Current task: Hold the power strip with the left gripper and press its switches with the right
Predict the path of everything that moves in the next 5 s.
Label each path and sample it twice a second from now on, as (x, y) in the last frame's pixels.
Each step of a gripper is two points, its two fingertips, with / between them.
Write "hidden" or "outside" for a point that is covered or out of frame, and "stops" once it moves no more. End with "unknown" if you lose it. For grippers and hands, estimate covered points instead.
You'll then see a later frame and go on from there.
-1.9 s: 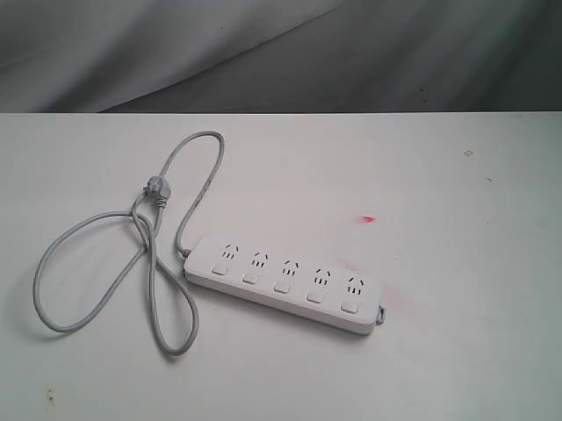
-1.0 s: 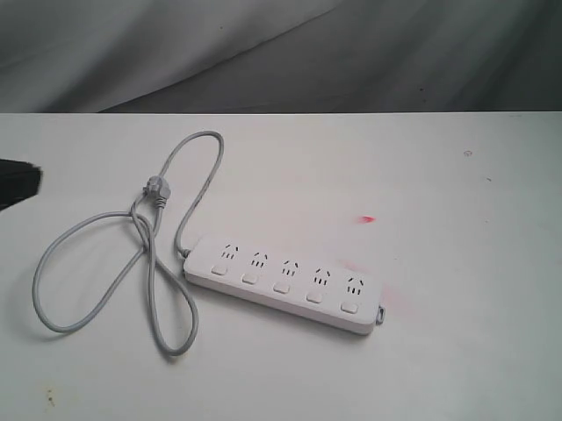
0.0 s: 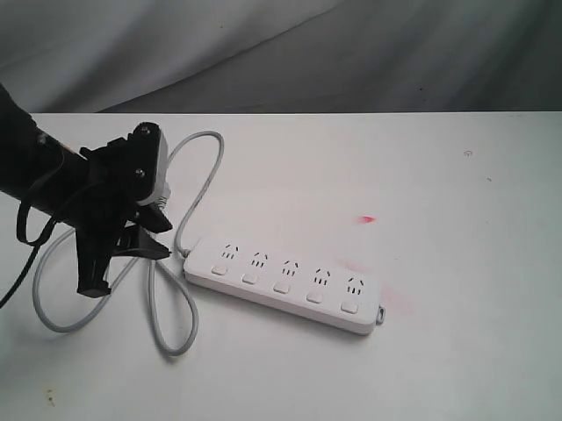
white power strip: (283, 283) (283, 283) (283, 283) (283, 283) (283, 283) (283, 283) (293, 294) stops
robot's left gripper: (168, 229)/(165, 254) (184, 201)/(177, 264) (204, 208)/(195, 271) (218, 202)/(213, 267) (217, 219)/(209, 278) (216, 239)/(209, 296) (223, 257)/(212, 308) (225, 263)/(214, 311) stops

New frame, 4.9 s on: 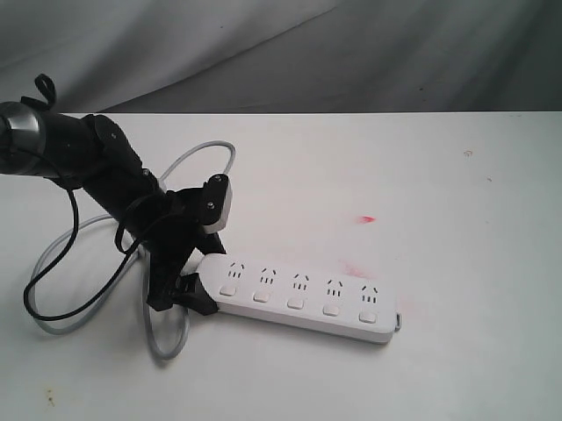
robot's right gripper: outside outside outside (471, 211)/(471, 211) (304, 231)/(304, 231) (250, 260)/(250, 260) (233, 267)/(233, 267) (226, 297)/(236, 271) (211, 288)/(227, 254) (217, 289)/(233, 253) (216, 296)/(230, 259)

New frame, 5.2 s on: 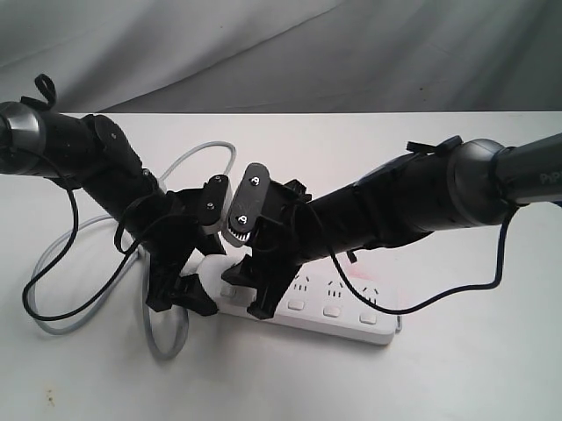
robot's right gripper: (222, 296)/(235, 259) (221, 298)/(233, 260) (216, 312)/(229, 273) (210, 295)/(223, 256) (217, 303)/(230, 264) (220, 310)/(232, 271) (221, 309)/(233, 270) (237, 292)/(249, 251) (245, 301)/(257, 260) (252, 305)/(263, 265) (252, 304)/(263, 264)

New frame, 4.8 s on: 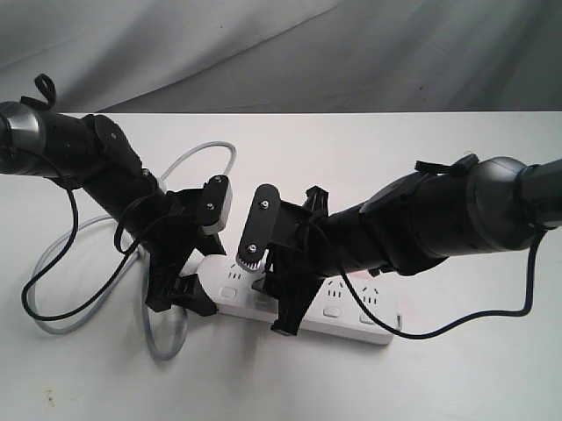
robot's right gripper: (252, 305)/(263, 265) (251, 304)/(262, 264) (248, 309)/(259, 269) (247, 315)/(258, 275) (249, 314)/(260, 274) (257, 323)/(268, 283) (257, 313)/(268, 273) (288, 311)/(299, 268) (282, 309)/(293, 268) (285, 315)/(296, 273) (283, 325)/(294, 283)

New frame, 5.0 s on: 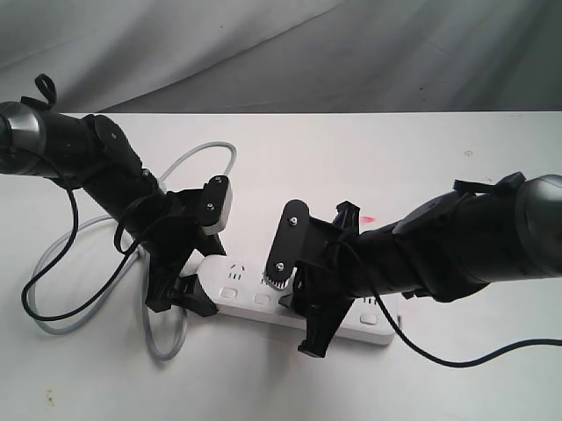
robot's right gripper: (283, 325)/(294, 283) (283, 327)/(294, 286) (287, 325)/(297, 284) (293, 328)/(303, 286) (313, 295)/(326, 253) (320, 312)/(333, 270) (322, 322)/(334, 280) (323, 329)/(336, 287) (318, 338)/(330, 296) (319, 319)/(331, 277) (344, 316)/(357, 272)

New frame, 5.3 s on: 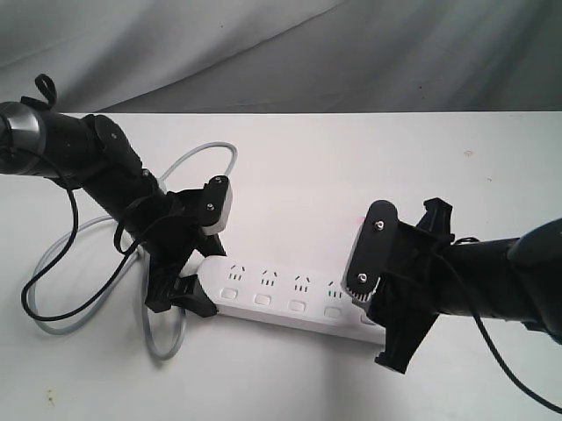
robot's right gripper: (350, 321)/(363, 276) (356, 333)/(369, 290) (358, 331)/(372, 288) (359, 337)/(372, 294) (358, 345)/(371, 302) (354, 283)/(373, 240) (364, 240)/(364, 240) (435, 134)/(435, 134) outside outside outside

